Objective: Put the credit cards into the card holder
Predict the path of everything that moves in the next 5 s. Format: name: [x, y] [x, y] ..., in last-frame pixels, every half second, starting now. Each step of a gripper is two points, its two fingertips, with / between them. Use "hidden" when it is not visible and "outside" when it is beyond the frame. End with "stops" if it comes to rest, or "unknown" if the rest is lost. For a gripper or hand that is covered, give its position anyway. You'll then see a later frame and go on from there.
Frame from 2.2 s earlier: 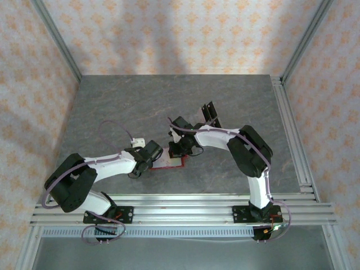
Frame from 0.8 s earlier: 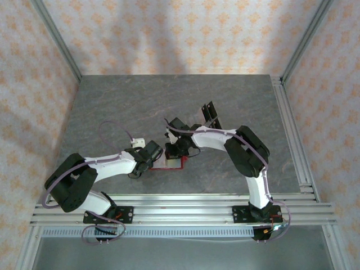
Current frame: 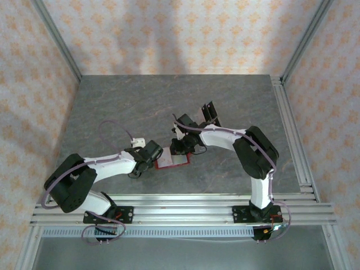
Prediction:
robot's left gripper: [132, 160]/[146, 158] [133, 158]/[147, 156] [133, 159]/[147, 157] [134, 159]/[148, 158] [134, 159]/[148, 157] [135, 159]/[149, 158] [135, 159]/[149, 157] [137, 155]/[151, 154] [142, 155]/[156, 155] stops
robot's right gripper: [172, 154]/[174, 154] [173, 153]/[173, 153] [177, 155]/[177, 155] [172, 154]/[172, 154] [172, 156]/[172, 156] [168, 157]/[168, 157] [168, 157]/[168, 157] [176, 154]/[176, 154] [179, 155]/[179, 155] [177, 151]/[182, 151] [178, 155]/[184, 155]

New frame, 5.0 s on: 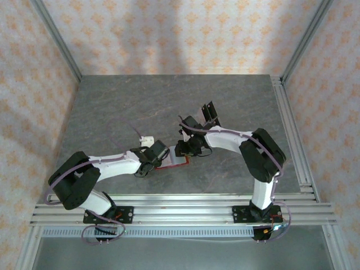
robot's left gripper: [141, 157]/[155, 156] [141, 157]/[155, 156] [141, 156]/[155, 155] [140, 157]/[154, 156] [149, 165]/[163, 166] [153, 167]/[166, 169] [155, 164]/[168, 166] [154, 162]/[167, 163] [153, 164]/[166, 165] [152, 161]/[166, 161] [152, 161]/[166, 161]
robot's right gripper: [178, 155]/[184, 155] [172, 157]/[179, 157] [169, 157]/[175, 157] [166, 156]/[172, 157] [165, 157]/[171, 157] [164, 156]/[171, 156] [164, 156]/[170, 156] [164, 156]/[170, 156] [163, 155]/[169, 155] stops

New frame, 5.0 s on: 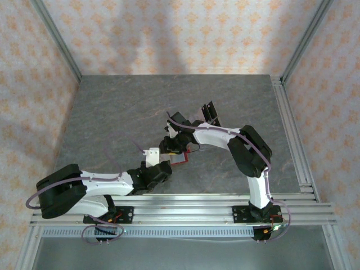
robot's left gripper: [152, 161]/[166, 161] [153, 161]/[167, 161] [154, 162]/[168, 163] [149, 160]/[163, 158] [141, 160]/[155, 158] [137, 161]/[151, 158] [133, 158]/[148, 155] [136, 159]/[150, 155] [138, 159]/[152, 156] [133, 154]/[147, 149] [127, 154]/[141, 148]
robot's right gripper: [161, 153]/[167, 153] [160, 152]/[166, 152] [159, 152]/[166, 153] [159, 151]/[165, 151] [165, 139]/[171, 140] [173, 143]/[181, 144] [175, 149]/[182, 150] [174, 149]/[181, 150] [169, 149]/[177, 150] [164, 147]/[172, 148] [155, 148]/[162, 149]

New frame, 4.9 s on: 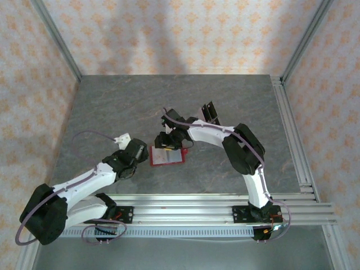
pale pink credit card: [201, 115] [201, 115] [201, 115] [201, 115] [201, 115] [201, 115] [201, 115] [201, 114] [198, 113] [189, 123] [176, 143]
robot's left gripper: [128, 154]/[141, 148] [123, 154]/[137, 148] [135, 149]/[149, 146] [140, 151]/[154, 150] [139, 152]/[153, 151] [140, 152]/[154, 151] [140, 152]/[155, 151] [140, 152]/[155, 151] [140, 151]/[154, 150] [144, 147]/[159, 148] [141, 151]/[155, 152]
robot's right gripper: [157, 148]/[165, 149] [148, 147]/[155, 148] [176, 113]/[183, 114] [197, 119]/[203, 117] [201, 114]/[206, 112] [201, 116]/[204, 115] [200, 115]/[201, 114] [200, 114]/[200, 114] [197, 108]/[197, 108] [191, 124]/[191, 124] [179, 140]/[179, 140]

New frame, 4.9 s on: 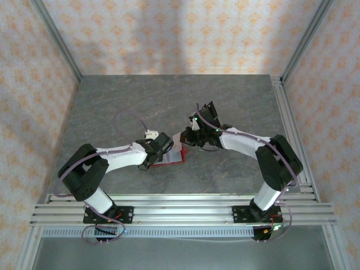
pale pink credit card: [177, 142] [173, 145] [169, 147] [170, 150] [168, 152] stops
robot's left gripper: [141, 151]/[156, 152] [139, 153]/[153, 153] [136, 155]/[150, 156] stops
robot's right gripper: [180, 140]/[180, 140] [174, 141]/[174, 141] [173, 145]/[173, 145] [174, 148]/[174, 148] [172, 149]/[172, 149] [172, 151]/[172, 151] [172, 152]/[172, 152] [171, 151]/[171, 151] [170, 153]/[170, 153] [166, 153]/[168, 154] [171, 152]/[176, 152]

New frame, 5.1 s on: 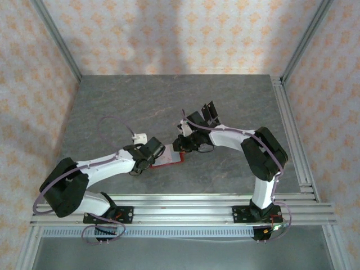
pale pink credit card: [167, 154] [166, 155] [166, 155] [165, 155] [166, 155] [166, 155] [164, 155] [161, 155] [160, 155] [161, 153] [162, 152]
robot's right gripper: [173, 150]/[175, 151] [174, 150]/[174, 150] [172, 153]/[172, 153] [168, 154]/[168, 154] [165, 152]/[165, 152] [171, 151]/[171, 151] [168, 155]/[168, 155] [164, 154]/[164, 154] [166, 152]/[166, 152] [171, 149]/[171, 149] [169, 149]/[169, 149]

